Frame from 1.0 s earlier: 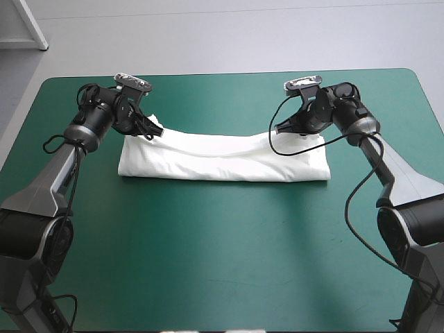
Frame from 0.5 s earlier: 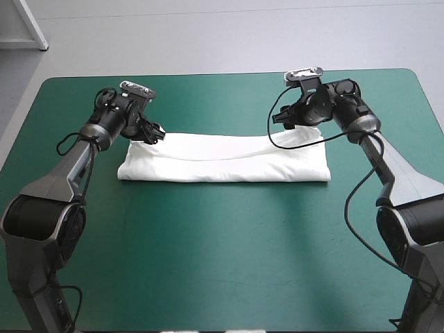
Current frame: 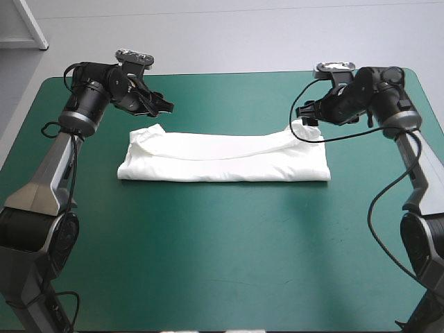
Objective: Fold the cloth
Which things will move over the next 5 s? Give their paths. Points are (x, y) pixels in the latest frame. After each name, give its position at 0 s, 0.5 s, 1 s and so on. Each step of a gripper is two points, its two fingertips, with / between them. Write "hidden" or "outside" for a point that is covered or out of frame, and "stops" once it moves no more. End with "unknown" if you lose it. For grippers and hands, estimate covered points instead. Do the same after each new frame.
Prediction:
white cloth: (224, 157) (224, 157) (224, 157) (224, 157) (223, 157) (222, 156) (212, 147) (203, 142) (194, 143) (173, 148) (166, 156)
left gripper: (173, 108)/(162, 96) (197, 128)/(189, 119) (221, 147)/(217, 142) (236, 158)/(234, 155) (237, 158)/(234, 155) (237, 158)/(234, 155) (237, 158)/(234, 155) (231, 154)/(228, 151) (183, 121)/(179, 117) (130, 149)/(126, 145) (128, 170)/(125, 166)
right gripper: (296, 112)/(305, 122) (304, 129)/(318, 138) (313, 145)/(331, 155) (308, 153)/(328, 163) (295, 157)/(304, 162) (292, 155)/(297, 158) (273, 117)/(278, 121) (256, 108)/(261, 112) (229, 110)/(233, 114) (170, 125)/(175, 129) (138, 148)/(143, 150)

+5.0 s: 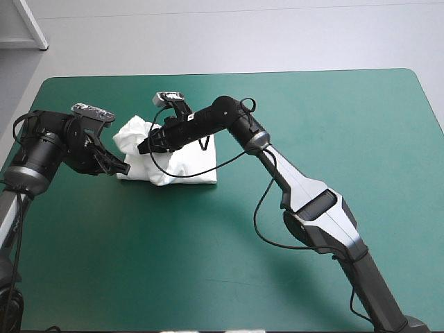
white cloth: (166, 155) (158, 166) (158, 166) (158, 166) (160, 166) (250, 126) (322, 120) (339, 123) stops
left gripper: (128, 170)/(125, 166) (123, 166)/(120, 162) (119, 165)/(115, 160) (116, 167)/(113, 162) (115, 167)/(111, 163) (115, 167)/(112, 163) (118, 165)/(114, 160) (119, 158)/(105, 146) (107, 157)/(86, 129) (91, 210)/(69, 158) (103, 275)/(84, 218)
right gripper: (138, 148)/(143, 151) (150, 130)/(161, 135) (192, 124)/(198, 137) (185, 147)/(198, 157) (182, 160)/(200, 167) (270, 113)/(288, 126) (339, 114)/(358, 131) (369, 92)/(389, 109) (367, 83)/(390, 81) (353, 167)/(375, 132) (349, 258)/(370, 208)

